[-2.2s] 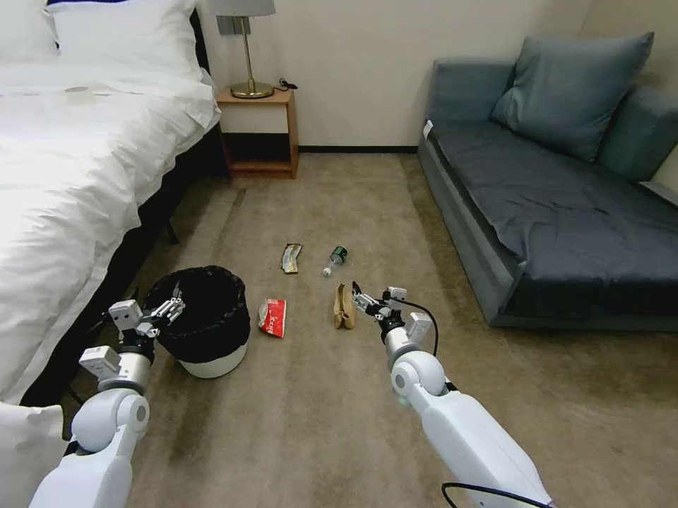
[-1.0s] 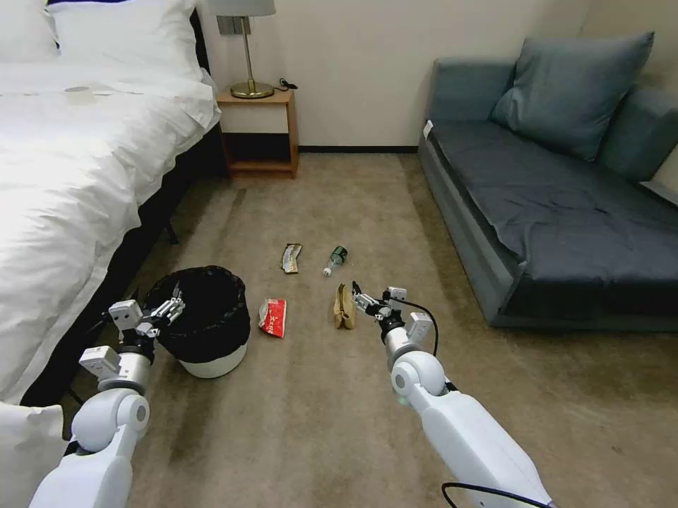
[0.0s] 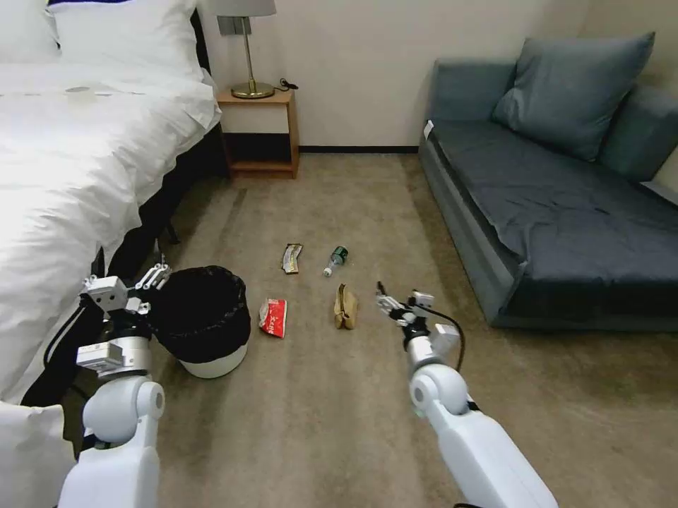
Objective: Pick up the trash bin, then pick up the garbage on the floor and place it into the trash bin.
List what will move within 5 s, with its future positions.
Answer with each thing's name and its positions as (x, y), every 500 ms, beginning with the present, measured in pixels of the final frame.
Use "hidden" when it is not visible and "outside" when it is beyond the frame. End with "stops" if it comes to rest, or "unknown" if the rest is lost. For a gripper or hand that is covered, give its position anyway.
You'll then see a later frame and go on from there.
robot's left gripper: (131, 257) (121, 266) (117, 277) (98, 290) (87, 286) (84, 284) (104, 293) (119, 295) (117, 291) (139, 288) (158, 296)
robot's right gripper: (399, 291) (488, 309) (496, 316) (498, 323) (495, 324) (490, 322) (491, 325) (492, 325) (486, 323) (484, 321) (485, 315)

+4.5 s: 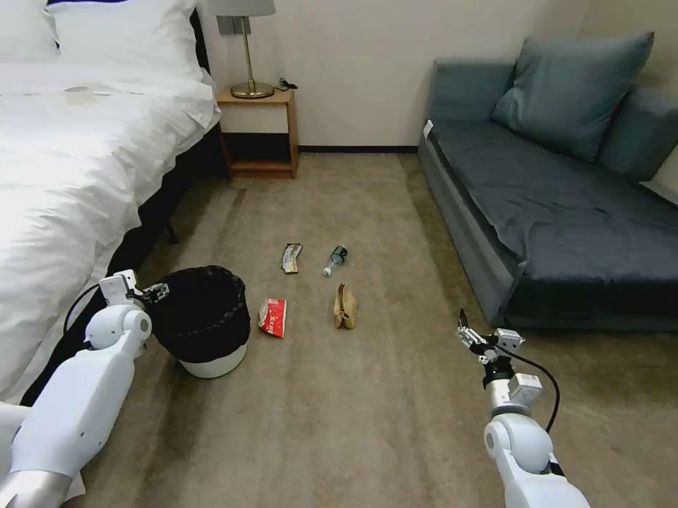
white trash bin with black liner: (197, 321) (197, 320) (198, 319) (198, 319) (195, 312) (192, 305) (192, 294) (192, 285) (190, 284) stops
robot's left gripper: (139, 288) (158, 296) (149, 303) (156, 305) (160, 295) (154, 284) (152, 266) (151, 259) (146, 259) stops

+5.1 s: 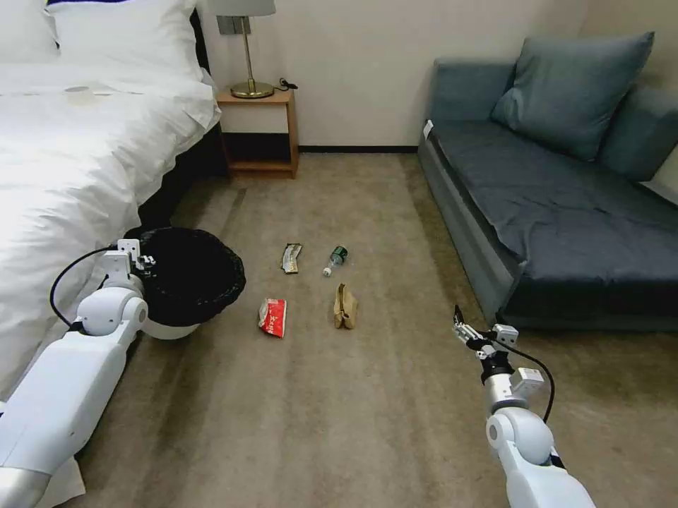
white trash bin with black liner: (186, 282) (186, 282) (185, 281) (184, 281) (182, 280) (181, 281) (181, 281) (180, 281) (179, 280) (178, 282) (175, 289)
brown paper bag: (345, 307) (345, 307) (345, 311) (345, 315) (345, 320) (346, 329) (347, 343) (347, 357) (349, 370) (351, 389) (351, 389)
red and white wrapper: (273, 317) (273, 317) (272, 322) (271, 326) (270, 331) (269, 341) (266, 355) (264, 369) (262, 384) (260, 404) (260, 404)
robot's left gripper: (143, 256) (143, 255) (141, 255) (139, 254) (136, 254) (136, 255) (135, 255) (132, 255) (134, 255) (132, 256) (125, 259)
robot's right gripper: (479, 316) (477, 316) (475, 316) (476, 316) (474, 317) (471, 318) (471, 318) (470, 318) (469, 319) (467, 320) (453, 330)

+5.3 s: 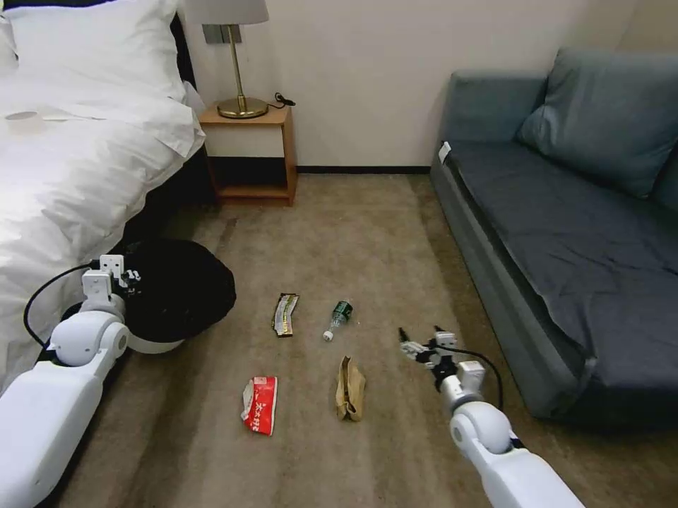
white trash bin with black liner: (174, 294) (173, 303) (178, 306) (177, 308) (175, 309) (179, 309) (180, 309) (181, 307) (184, 306) (187, 305) (193, 304)
brown paper bag: (351, 389) (351, 389) (351, 389) (351, 389) (354, 388) (351, 389) (348, 389) (346, 377) (330, 341) (293, 296) (259, 270)
robot's left gripper: (126, 267) (126, 278) (130, 281) (129, 285) (127, 287) (132, 287) (132, 286) (134, 286) (135, 283) (142, 283) (145, 283)
robot's right gripper: (427, 332) (385, 363) (351, 388) (335, 395) (339, 398) (343, 395) (342, 396) (344, 386) (338, 334) (303, 281) (244, 277)

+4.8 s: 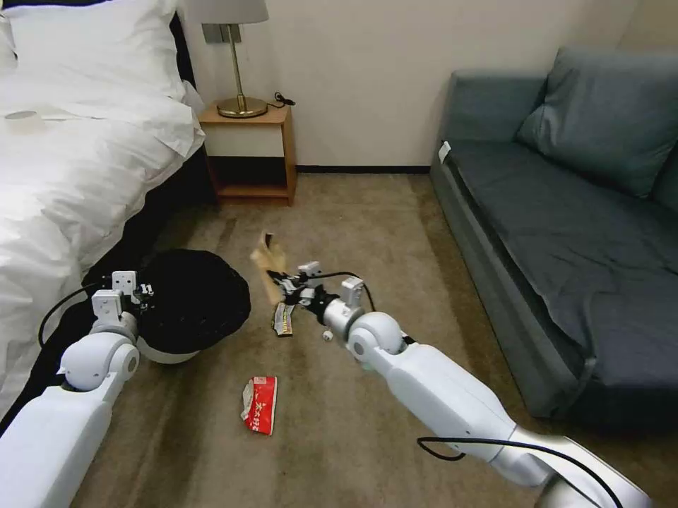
white trash bin with black liner: (190, 305) (198, 304) (207, 303) (210, 302) (209, 302) (204, 302) (198, 305) (199, 306) (204, 307) stops
brown paper bag: (271, 269) (240, 272) (209, 275) (200, 300) (195, 315) (188, 318) (182, 320) (183, 322) (189, 324) stops
robot's left gripper: (143, 283) (153, 285) (164, 280) (167, 279) (164, 280) (157, 281) (152, 282) (146, 281) (158, 285) stops
robot's right gripper: (268, 276) (220, 281) (206, 284) (211, 284) (219, 279) (286, 282) (301, 327) (290, 379) (281, 404) (255, 407) (242, 412)

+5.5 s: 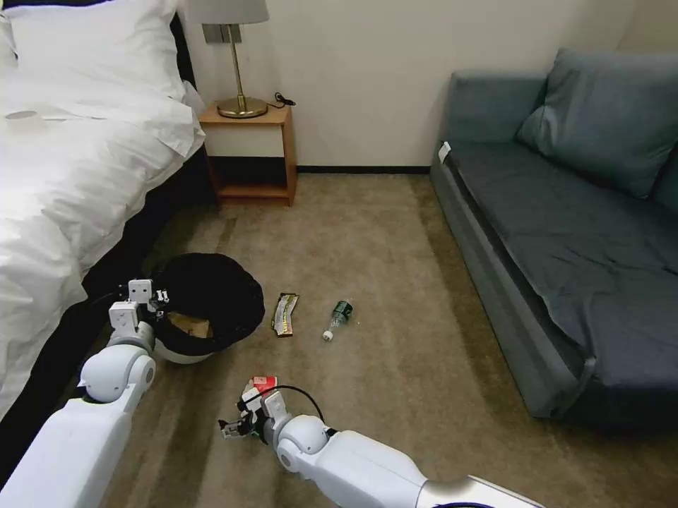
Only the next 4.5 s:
white trash bin with black liner: (206, 307) (208, 307) (212, 307) (212, 307) (211, 307) (214, 305) (215, 307) (212, 308) (214, 309) (220, 310)
brown paper bag: (190, 324) (192, 324) (196, 325) (196, 325) (195, 324) (198, 322) (199, 325) (197, 325) (198, 326) (203, 327)
red and white wrapper: (260, 404) (260, 404) (261, 402) (256, 398) (255, 386) (296, 352) (311, 300) (308, 261) (264, 254) (222, 282)
robot's left gripper: (158, 288) (161, 287) (165, 288) (165, 288) (165, 287) (167, 285) (169, 288) (165, 288) (170, 290) (175, 288)
robot's right gripper: (241, 412) (249, 411) (259, 411) (257, 413) (262, 401) (303, 364) (322, 313) (319, 272) (268, 272) (223, 314)

